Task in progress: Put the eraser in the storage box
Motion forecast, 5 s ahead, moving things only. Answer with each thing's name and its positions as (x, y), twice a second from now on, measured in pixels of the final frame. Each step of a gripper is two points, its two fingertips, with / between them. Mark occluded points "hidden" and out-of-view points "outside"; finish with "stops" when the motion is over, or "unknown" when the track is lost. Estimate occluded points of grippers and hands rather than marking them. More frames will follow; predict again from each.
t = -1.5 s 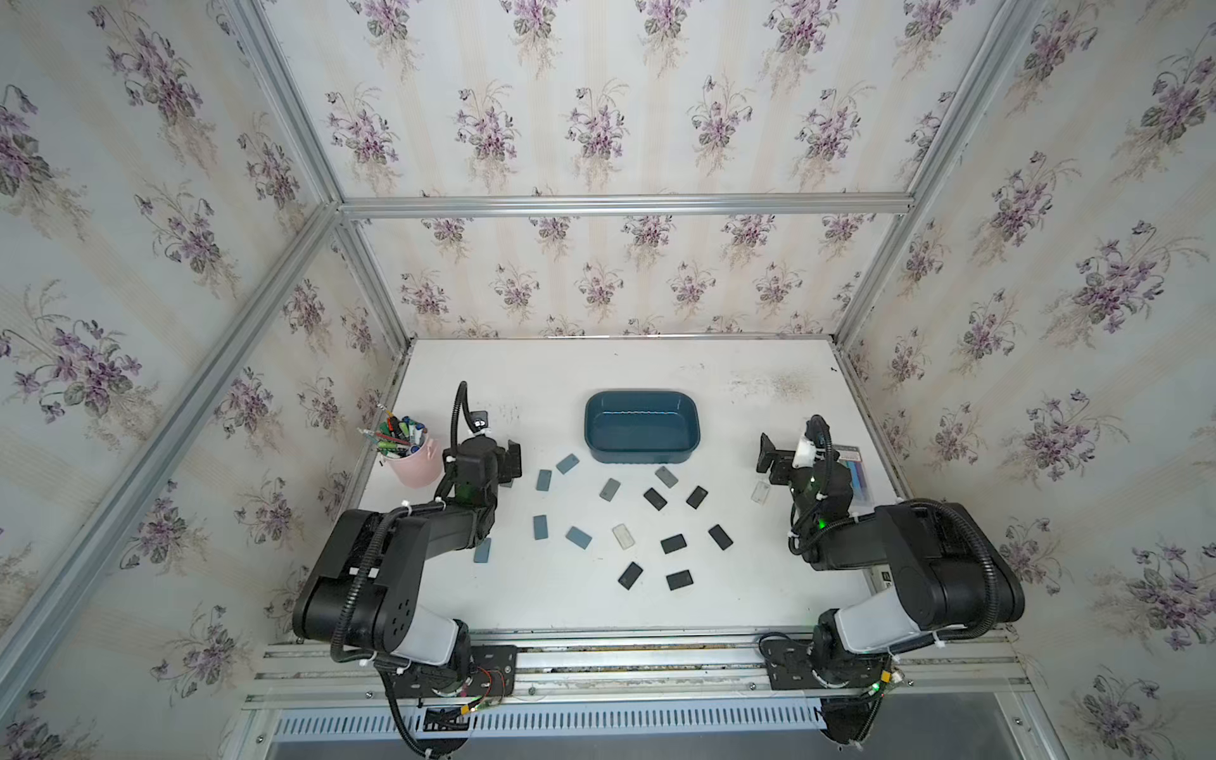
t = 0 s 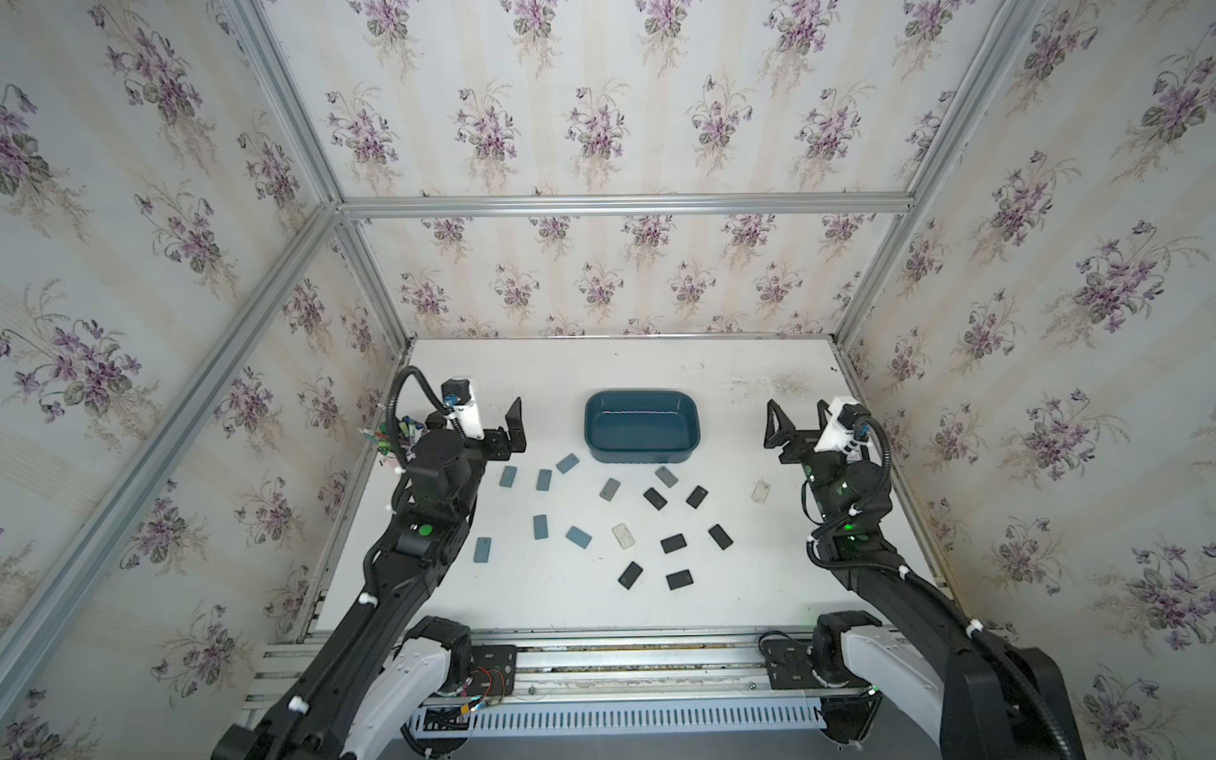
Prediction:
left gripper: (462, 399)/(519, 397) (472, 409)/(523, 407) (482, 420)/(527, 418) (485, 437)/(528, 435) (483, 459)/(527, 456) (481, 481)/(526, 477) (493, 479)/(520, 477) (498, 475)/(517, 473) (540, 440)/(559, 439) (583, 423)/(602, 423) (607, 432)/(627, 431)
right gripper: (771, 399)/(823, 401) (758, 417)/(803, 420) (744, 435)/(783, 439) (737, 443)/(773, 447) (734, 444)/(769, 449) (732, 445)/(766, 450) stops

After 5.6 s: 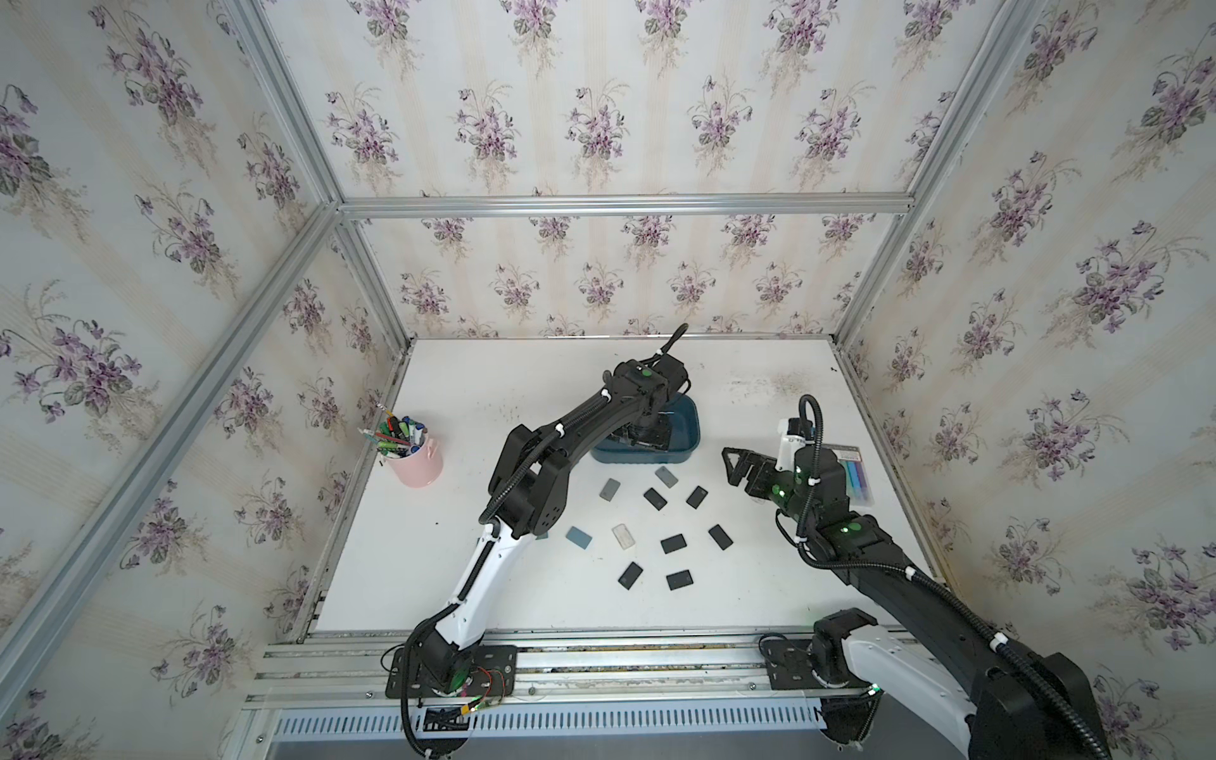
left gripper: (636, 443)/(657, 441) (635, 446)/(657, 444) (627, 443)/(665, 443) (597, 448)/(638, 448) (558, 463)/(600, 463) (531, 492)/(573, 492) (525, 500)/(567, 500) (523, 501)/(565, 501) (519, 506)/(561, 506) (519, 513)/(561, 513) (520, 521)/(562, 521)
right gripper: (724, 452)/(760, 458) (722, 452)/(758, 458) (722, 452)/(758, 458) (729, 469)/(766, 472) (735, 488)/(773, 490) (737, 493)/(776, 497) (742, 492)/(775, 497) (748, 489)/(770, 494) (735, 458)/(756, 464) (697, 442)/(717, 448) (653, 431)/(672, 437)

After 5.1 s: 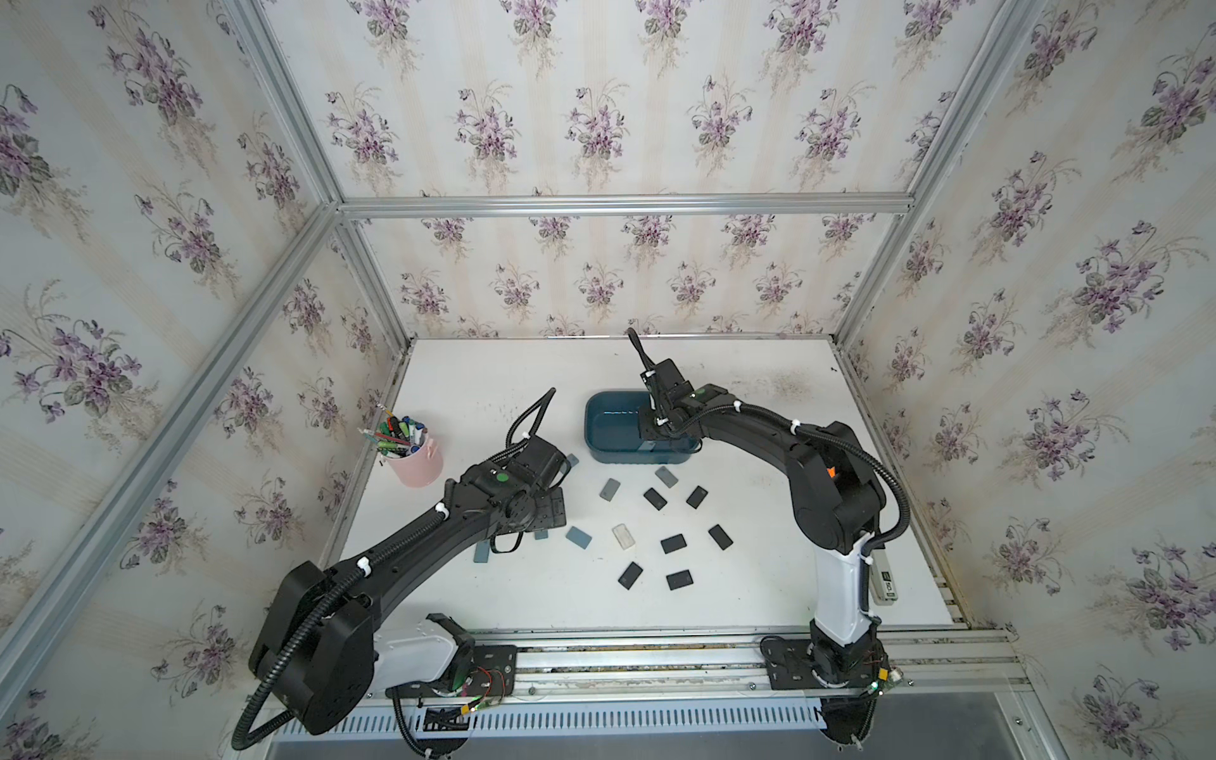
blue eraser: (540, 526) (540, 526) (540, 526) (540, 526) hidden hidden hidden hidden hidden hidden (642, 433)
left gripper: (521, 522)/(562, 522) (521, 522)/(562, 522) (524, 524)/(568, 524) (527, 528)/(572, 527) (530, 530)/(565, 529) (532, 530)/(556, 530) (533, 521)/(556, 521) (545, 475)/(568, 475) (605, 434)/(624, 434) (624, 429)/(643, 429) (631, 434)/(652, 434)
right gripper: (644, 429)/(663, 435) (633, 429)/(667, 441) (650, 399)/(684, 407) (686, 415)/(718, 423) (702, 427)/(733, 434) (703, 432)/(735, 439) (703, 433)/(735, 439) (704, 432)/(736, 440) (714, 430)/(746, 437) stops

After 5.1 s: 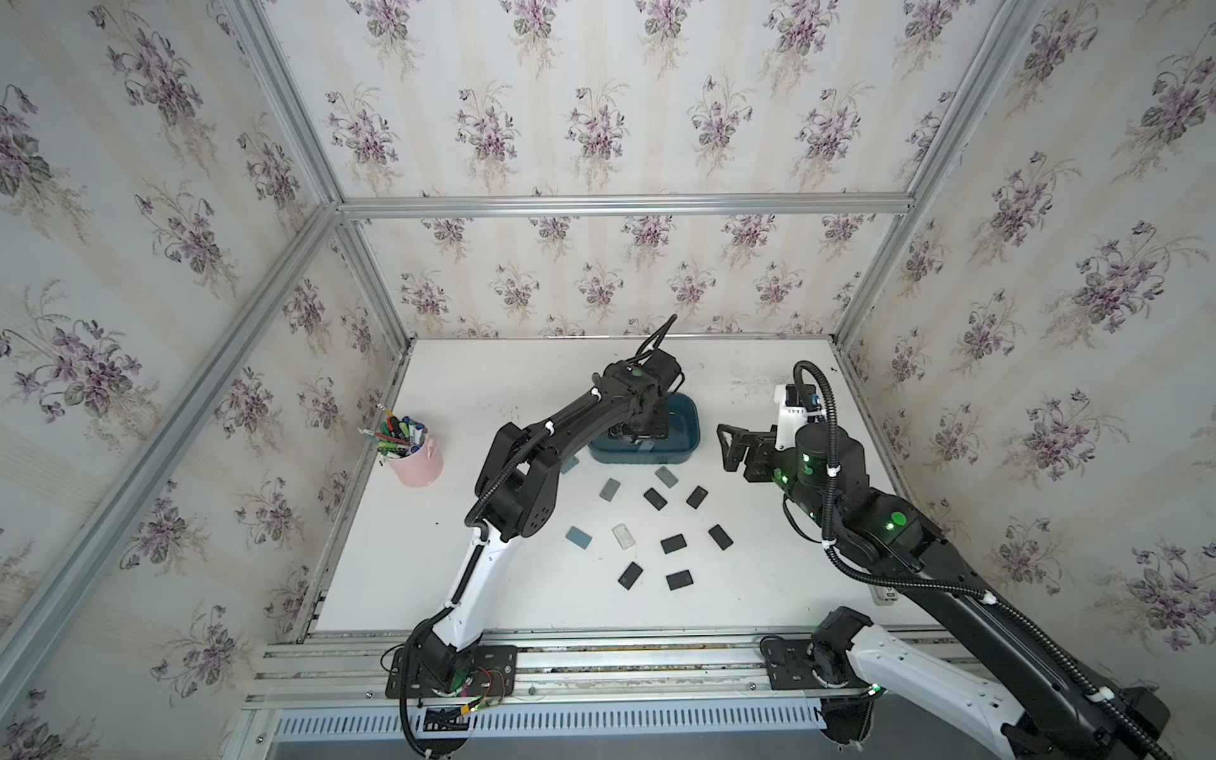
left gripper: (633, 435)/(654, 435) (634, 436)/(655, 436) (636, 437)/(657, 437) (631, 438)/(662, 438) (625, 436)/(667, 436) (627, 421)/(669, 421) (597, 448)/(638, 448) (570, 482)/(613, 482) (556, 501)/(599, 501) (551, 507)/(593, 507) (550, 507)/(592, 507)
right gripper: (718, 433)/(752, 441) (717, 434)/(752, 442) (717, 435)/(751, 443) (714, 435)/(749, 443) (712, 438)/(746, 446) (709, 455)/(742, 462) (697, 509)/(736, 511) (697, 538)/(736, 533) (706, 543)/(733, 533) stops

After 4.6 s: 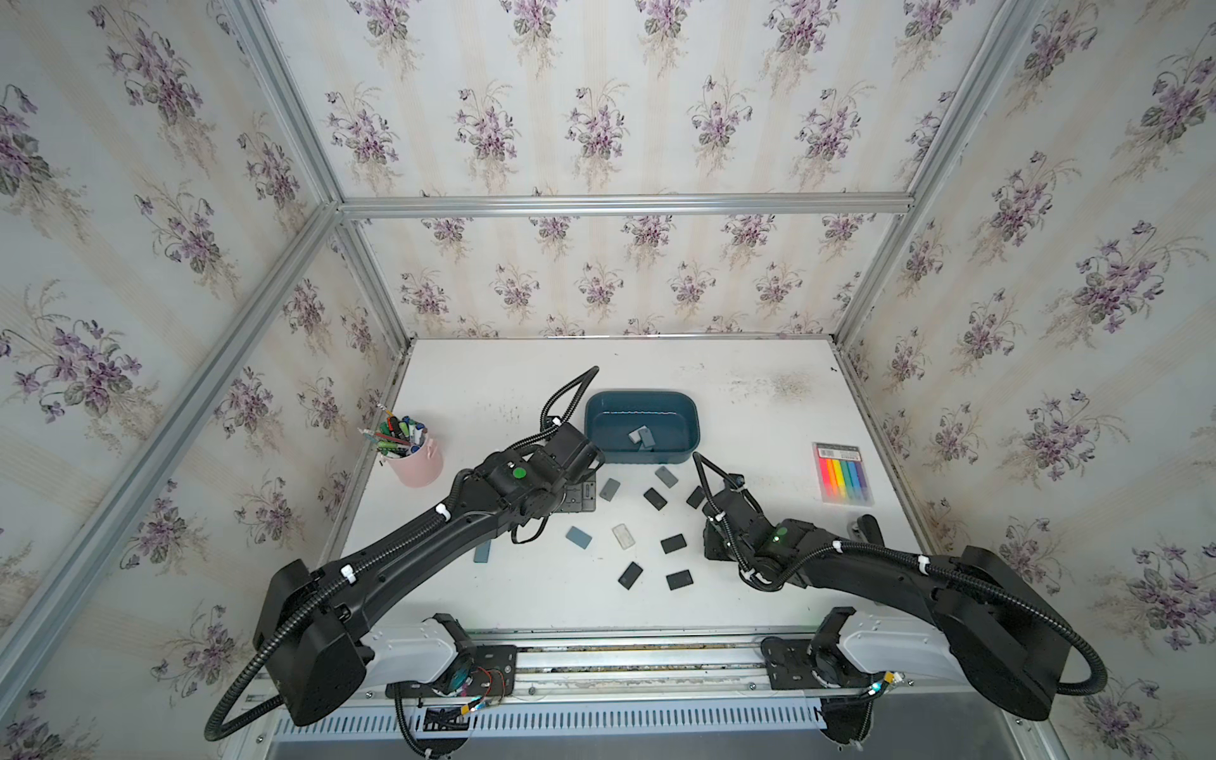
left gripper: (551, 507)/(593, 507) (550, 507)/(591, 507) (548, 509)/(591, 509) (546, 517)/(588, 517) (542, 529)/(584, 529) (541, 537)/(585, 537) (543, 541)/(586, 541) (545, 541)/(589, 541) (546, 542)/(590, 541) (554, 544)/(599, 539) (548, 559)/(609, 528)
right gripper: (711, 547)/(732, 538) (704, 547)/(724, 538) (703, 552)/(724, 542) (691, 523)/(712, 515) (677, 471)/(697, 463) (659, 447)/(680, 440) (651, 442)/(673, 434) (645, 442)/(675, 435) (637, 437)/(681, 430) (653, 409)/(688, 405) (670, 417)/(693, 403)

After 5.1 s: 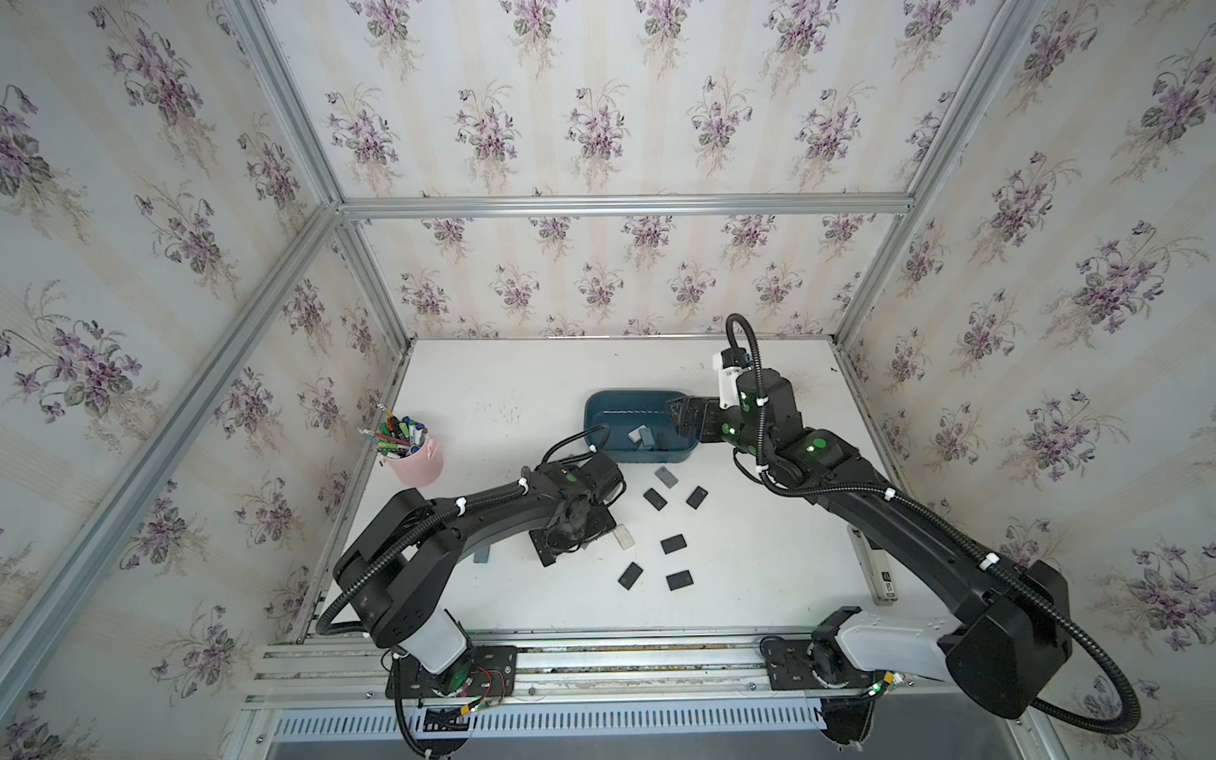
left gripper: (547, 560)/(610, 526) (551, 562)/(606, 521) (562, 551)/(585, 532) (562, 550)/(587, 530) (557, 548)/(598, 515) (561, 558)/(607, 516) (569, 551)/(595, 527) (569, 547)/(588, 530) (570, 528)/(589, 510) (581, 484)/(600, 467) (616, 444)/(633, 430)
right gripper: (673, 418)/(693, 403) (669, 427)/(688, 408) (667, 429)/(686, 410) (665, 430)/(684, 411) (663, 432)/(682, 413) (662, 434)/(681, 415) (660, 436)/(679, 417) (661, 437)/(680, 418) (666, 439)/(680, 417) (681, 445)/(681, 416) (706, 454)/(694, 416)

